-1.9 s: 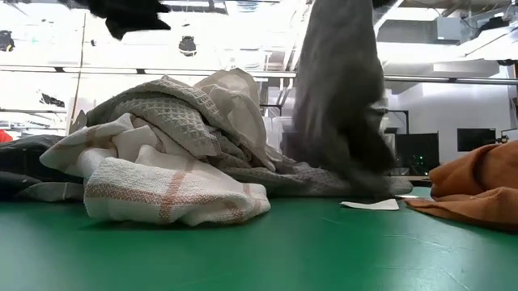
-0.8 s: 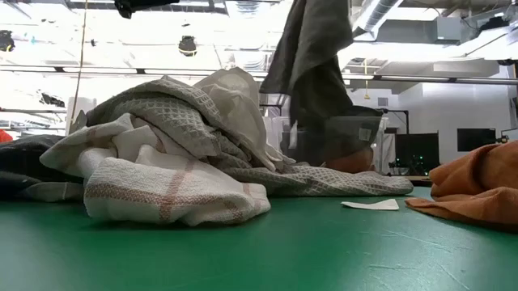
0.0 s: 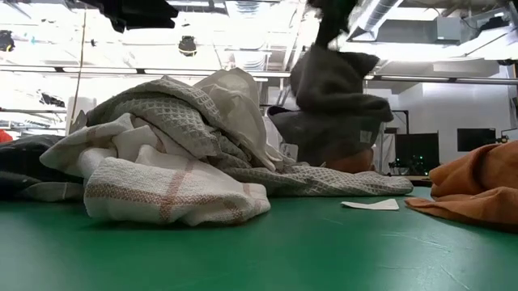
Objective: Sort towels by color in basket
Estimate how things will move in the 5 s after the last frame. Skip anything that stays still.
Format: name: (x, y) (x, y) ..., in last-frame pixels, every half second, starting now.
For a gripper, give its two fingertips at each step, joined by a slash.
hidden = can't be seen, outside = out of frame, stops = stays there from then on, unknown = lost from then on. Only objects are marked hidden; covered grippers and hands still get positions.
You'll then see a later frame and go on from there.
dark gray towel: (328, 101) (329, 124) (330, 122) (330, 123) (330, 124) (331, 126) (332, 131) (334, 135) stops
robot's left gripper: (175, 24)/(177, 16) (168, 39)/(167, 30) (164, 35)/(163, 25) (162, 42)/(160, 32) (161, 41)/(159, 30) (161, 41)/(159, 30) (160, 43)/(157, 31) (160, 44)/(156, 33) (159, 45)/(155, 33) (178, 63)/(170, 50) (217, 91)/(214, 83)
robot's right gripper: (315, 54)/(316, 54) (309, 135)/(310, 135) (311, 109)/(314, 112) (314, 86)/(312, 91) (314, 117)/(312, 116) (310, 102)/(310, 102) (318, 88)/(318, 88) (313, 147)/(314, 147) (313, 99)/(317, 102) (298, 73)/(301, 82) (295, 66)/(300, 74)

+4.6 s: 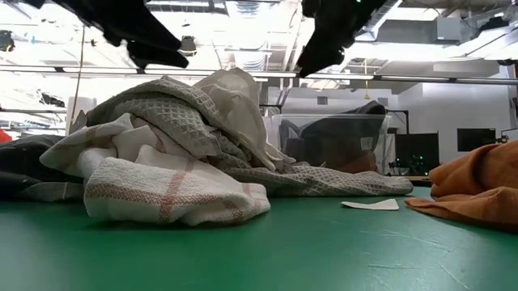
plain white towel: (236, 112) (238, 113) (240, 115) (228, 104) (216, 94) (214, 100) (223, 129) (223, 145) stops
robot's left gripper: (185, 65)/(179, 51) (220, 104)/(217, 98) (216, 105)/(215, 105) outside (216, 31)/(216, 31) (219, 75)/(220, 75) (226, 115)/(226, 115) (219, 127)/(220, 127) (214, 102)/(218, 102) (203, 103)/(207, 102) (204, 84)/(206, 79)
robot's right gripper: (298, 68)/(301, 77) (295, 60)/(300, 70) (293, 53)/(298, 65) (292, 54)/(298, 66) (292, 55)/(298, 65) (291, 57)/(297, 67) (294, 51)/(298, 62) (295, 60)/(300, 69) (292, 48)/(299, 59) (300, 48)/(307, 59) (322, 71)/(326, 81)

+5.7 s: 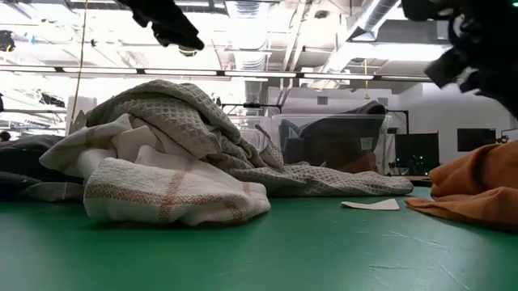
plain white towel: hidden hidden (445, 115) (377, 102) (292, 87) (246, 81) (226, 81) (212, 86) (221, 112) (226, 137) (227, 142)
orange towel: (482, 186) (467, 182) (453, 177) (446, 178) (441, 180) stops
gray waffle towel: (299, 175) (297, 175) (294, 175) (282, 174) (268, 171) (263, 171) stops
robot's left gripper: (200, 47)/(194, 37) (199, 40)/(190, 32) (181, 12)/(171, 1) (204, 18)/(200, 9) (233, 36)/(234, 25) (248, 33)/(248, 33) (215, 9)/(215, 9) (201, 69)/(201, 69) (216, 103)/(216, 103) (212, 136)/(212, 136) (207, 137)/(212, 135)
robot's right gripper: outside outside (488, 133)/(486, 133) (282, 15)/(282, 16) outside outside outside/(280, 3) (274, 0)/(277, 13) (278, 24)/(281, 34) (284, 38)/(287, 47) (285, 39)/(287, 47)

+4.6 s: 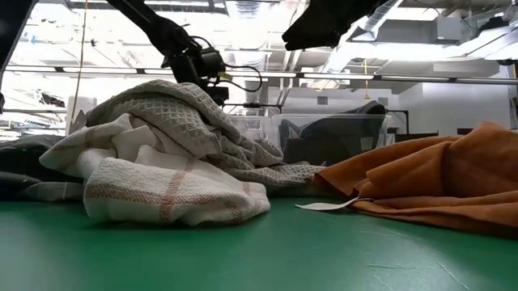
gray waffle towel: (188, 121) (188, 121) (188, 121) (188, 121) (188, 121) (188, 121) (188, 121) (196, 108) (209, 85) (222, 63) (222, 80)
robot's left gripper: (212, 138)/(213, 138) (208, 130)/(213, 127) (223, 99)/(230, 94) (224, 151)/(232, 145) (222, 89)/(227, 83) (205, 63)/(197, 50) (196, 82)/(183, 69) (198, 107)/(185, 96) (199, 102)/(198, 101) outside/(220, 0) (214, 26)/(215, 26)
robot's right gripper: (284, 38)/(287, 47) (285, 40)/(288, 49) (286, 41)/(288, 49) (287, 33)/(288, 43) (298, 39)/(299, 49) (322, 67)/(324, 70) (325, 85)/(327, 86) (323, 82)/(325, 84) (322, 81)/(324, 82) stops

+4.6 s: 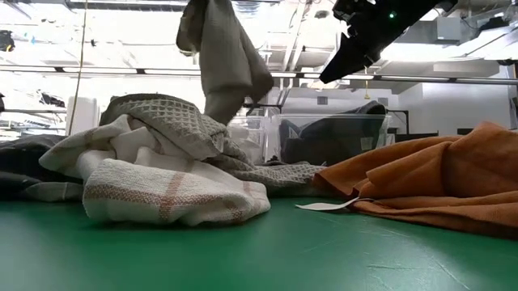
gray waffle towel: (224, 58) (222, 85) (219, 112) (217, 139) (218, 138) (219, 137) (219, 137) (219, 137) (219, 137) (219, 141) (219, 144)
gray waffle towel: (168, 124) (168, 124) (168, 124) (168, 124) (168, 124) (169, 125) (171, 128) (195, 113) (221, 53) (216, 115) (220, 131)
robot's left gripper: outside (220, 43)/(220, 43) (231, 110)/(232, 110) (221, 143)/(223, 142) (227, 102)/(231, 98) (219, 87)/(206, 72) (194, 132)/(177, 127) (218, 105)/(217, 105) (226, 25)/(226, 25) (218, 110)/(219, 110) (214, 132)/(215, 133)
robot's right gripper: (320, 78)/(322, 80) (320, 78)/(322, 80) (320, 79)/(322, 80) (319, 75)/(321, 77) (319, 75)/(321, 77) (331, 88)/(332, 89) (335, 91)/(335, 91) (335, 90)/(335, 91) (330, 85)/(331, 85) stops

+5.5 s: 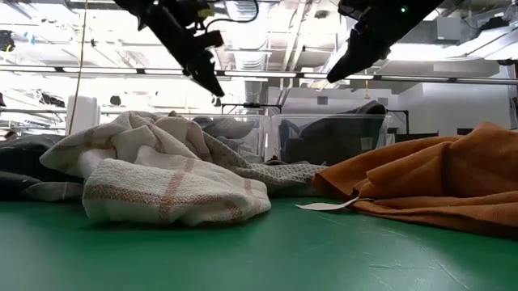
gray waffle towel: (223, 129) (215, 137) (216, 137) (217, 136) (217, 136) (217, 136) (217, 136) hidden (210, 137) hidden hidden
gray waffle towel: (257, 167) (257, 167) (257, 167) (257, 167) (258, 168) (259, 170) (260, 162) (260, 115) (260, 73) (243, 73) (231, 59)
white towel with red stripes: (154, 176) (154, 176) (154, 176) (154, 176) (154, 176) (154, 176) (163, 171) (196, 152) (222, 111) (185, 133) (183, 134)
robot's left gripper: (219, 93)/(221, 94) (218, 140)/(221, 140) (219, 127)/(223, 124) (225, 69)/(220, 59) (227, 109)/(219, 102) (235, 155)/(230, 151) (224, 175)/(220, 177) (249, 60)/(249, 59) outside outside outside
robot's right gripper: (328, 78)/(328, 79) (328, 78)/(328, 79) (328, 78)/(328, 79) (334, 82)/(334, 83) (368, 104)/(369, 104) (373, 84)/(373, 86) (372, 85)/(373, 86) (371, 83)/(371, 85) (368, 79)/(368, 81) stops

